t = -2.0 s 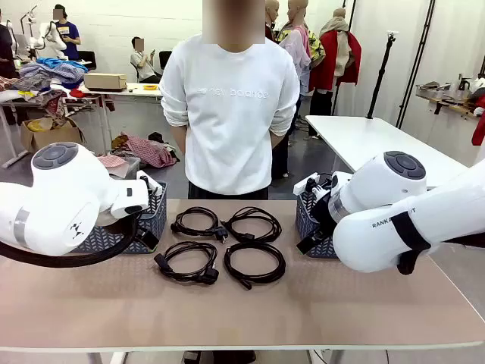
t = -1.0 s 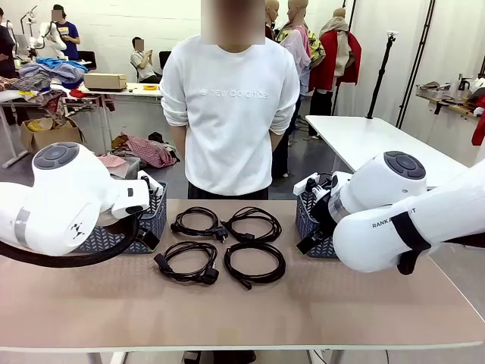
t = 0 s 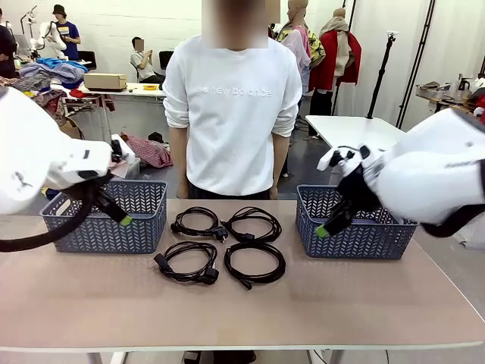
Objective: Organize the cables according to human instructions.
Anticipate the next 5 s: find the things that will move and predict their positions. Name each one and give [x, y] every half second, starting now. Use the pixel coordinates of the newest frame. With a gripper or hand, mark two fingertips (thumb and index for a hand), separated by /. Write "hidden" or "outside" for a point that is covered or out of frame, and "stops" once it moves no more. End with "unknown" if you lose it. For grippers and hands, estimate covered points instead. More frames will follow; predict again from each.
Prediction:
hand on the left: [186, 196]/[183, 201] [186, 196]/[181, 201] [187, 197]/[182, 201] [188, 198]/[182, 202] [177, 190]/[170, 197] [157, 176]/[149, 188] [137, 163]/[128, 180] [133, 161]/[124, 179] [131, 162]/[122, 181] [126, 162]/[118, 181] [124, 162]/[116, 181]
hand on the right: [271, 196]/[274, 202] [271, 196]/[274, 202] [272, 196]/[275, 202] [273, 196]/[276, 202] [275, 197]/[277, 203] [277, 197]/[279, 203] [279, 197]/[281, 203] [280, 197]/[282, 203] [276, 197]/[279, 203] [272, 196]/[274, 202] [271, 195]/[273, 201]
robot's left gripper: [128, 223]/[108, 203] [101, 191]/[88, 173] [96, 183]/[86, 167] [96, 183]/[85, 167] [96, 183]/[86, 167] [96, 183]/[85, 167] [96, 183]/[85, 167] [96, 183]/[85, 167] [99, 183]/[90, 165] [133, 190]/[140, 163] [165, 214]/[177, 187]
robot's right gripper: [330, 215]/[315, 234] [355, 192]/[348, 209] [358, 190]/[354, 207] stops

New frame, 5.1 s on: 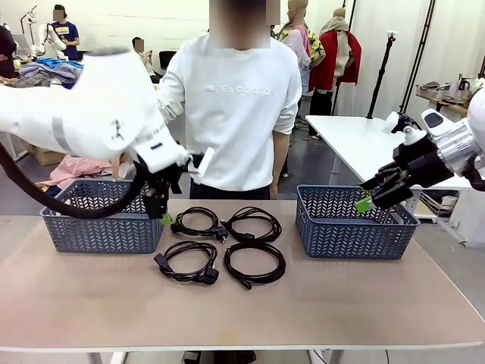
coiled black power cable: [188, 262] [188, 262] [188, 262] [188, 262] [188, 262] [188, 262] [188, 262] [189, 263] [189, 251] [190, 239] [159, 209]
hand on the left: [124, 162]/[115, 180] [123, 161]/[115, 180] [122, 161]/[115, 180] [122, 161]/[114, 180] [121, 160]/[114, 179] [121, 161]/[114, 179] [121, 162]/[114, 180] [123, 162]/[115, 180] [128, 155]/[120, 172] [134, 148]/[126, 164] [159, 168]/[153, 179]
robot's left gripper: [167, 222]/[179, 195] [160, 266]/[172, 239] [160, 276]/[172, 248] [160, 276]/[173, 248] [175, 281]/[187, 255] [173, 291]/[185, 266] [174, 291]/[184, 270] [178, 284]/[181, 276] [178, 284]/[180, 280] [178, 262]/[180, 258] [150, 198]/[152, 194]

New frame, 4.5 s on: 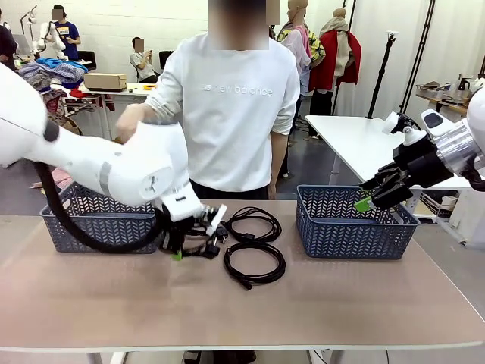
coiled black power cable: [190, 239] [159, 209] [128, 178] [122, 189] [121, 210] [121, 222] stops
hand on the left: [134, 148]/[126, 164] [159, 168]/[153, 179] [183, 187]/[180, 194] [188, 191]/[186, 197] [189, 191]/[186, 197] [189, 191]/[186, 197] [189, 192]/[186, 197] [189, 192]/[186, 197] [188, 193]/[186, 199] [189, 195]/[186, 199] [170, 182]/[164, 191]
robot's left gripper: [178, 262]/[180, 258] [150, 198]/[152, 194] [117, 191]/[119, 188] [123, 198]/[123, 194] [118, 200]/[119, 188] [116, 201]/[117, 184] [116, 203]/[117, 186] [118, 203]/[118, 187] [141, 195]/[138, 177] [155, 214]/[156, 192] [157, 221]/[160, 196]

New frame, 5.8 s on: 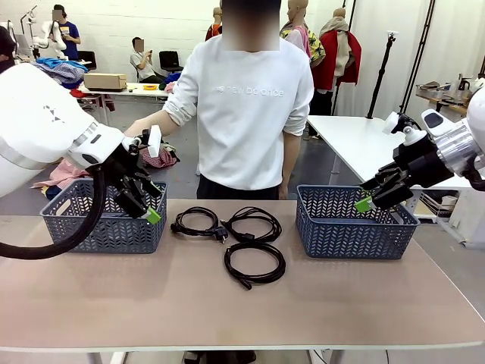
hand on the left: [139, 161]/[130, 178] [138, 161]/[129, 179] [137, 161]/[128, 179] [133, 162]/[124, 180] [127, 161]/[119, 179] [124, 160]/[116, 179] stops
robot's left gripper: [157, 220]/[159, 196] [157, 220]/[159, 196] [157, 220]/[159, 196] [158, 225]/[162, 199] [175, 213]/[181, 189] [190, 204]/[195, 184] [191, 203]/[196, 184] [191, 206]/[196, 186] [194, 220]/[198, 201] [196, 229]/[200, 211] [191, 235]/[195, 218]

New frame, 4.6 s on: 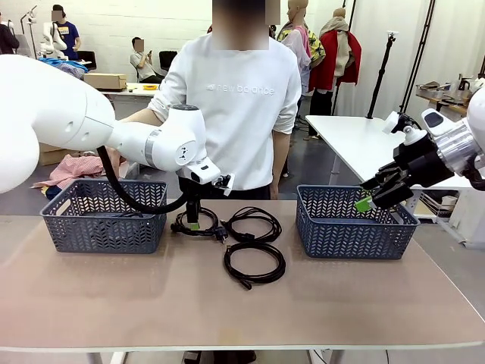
coiled black power cable: [198, 223] [198, 223] [198, 223] [197, 223] [196, 223] [195, 220] [196, 203] [189, 176] [158, 162] [118, 181] [116, 193]
hand on the left: [122, 161]/[116, 180] [122, 161]/[116, 180] [121, 161]/[114, 180] [121, 161]/[114, 180] [121, 161]/[114, 180] [123, 159]/[116, 178] [131, 152]/[124, 169] [166, 161]/[161, 172] [188, 188]/[186, 194] stops
robot's left gripper: [195, 230]/[199, 212] [191, 237]/[195, 220] [192, 243]/[196, 226] [193, 244]/[195, 231] [193, 241]/[194, 237] [194, 240]/[194, 237] [195, 228]/[196, 225] [192, 189]/[193, 185] [155, 175]/[156, 171] [116, 196]/[116, 192] [116, 201]/[116, 197]

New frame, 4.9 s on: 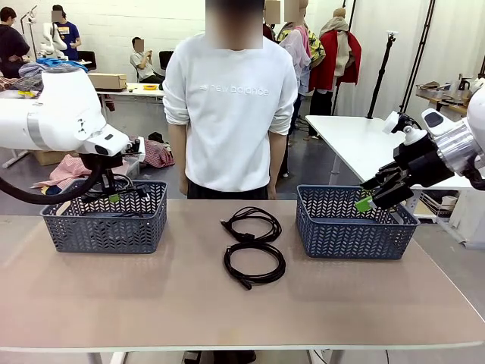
coiled black power cable: [115, 187] [117, 218] stops
hand on the left: [186, 190]/[185, 196] [186, 190]/[185, 196] [187, 190]/[185, 196] [187, 190]/[185, 196] [187, 190]/[185, 196] [187, 190]/[185, 196] [189, 190]/[187, 196] [188, 191]/[186, 196] [183, 192]/[179, 198] [161, 173]/[154, 182] [129, 160]/[120, 178]
hand on the right: [268, 195]/[271, 201] [268, 195]/[271, 201] [268, 195]/[271, 201] [268, 195]/[271, 201] [268, 195]/[271, 201] [269, 195]/[271, 201] [270, 195]/[272, 201] [271, 195]/[273, 201] [272, 195]/[275, 202] [275, 196]/[278, 202] [281, 197]/[283, 203]
robot's left gripper: [115, 200]/[115, 197] [119, 201]/[118, 190] [117, 195]/[115, 177] [117, 197]/[115, 181] [123, 194]/[121, 178] [157, 181]/[151, 164] [161, 205]/[160, 186] [161, 216]/[162, 195] stops

